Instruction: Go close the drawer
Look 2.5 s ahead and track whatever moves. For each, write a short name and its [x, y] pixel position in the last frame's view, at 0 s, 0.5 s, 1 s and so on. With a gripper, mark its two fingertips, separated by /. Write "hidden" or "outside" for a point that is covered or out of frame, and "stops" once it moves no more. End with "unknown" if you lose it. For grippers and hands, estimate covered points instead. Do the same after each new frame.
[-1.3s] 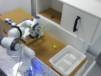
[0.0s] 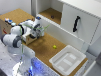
wooden drawer with black handle: [29, 33] [28, 32] [26, 30] [24, 29] [23, 28] [22, 27]
gripper: [39, 34]/[38, 34] [38, 34]/[37, 33] [36, 32]/[35, 31] [33, 30]/[32, 30] [32, 29]/[30, 28] [32, 29]/[29, 27]

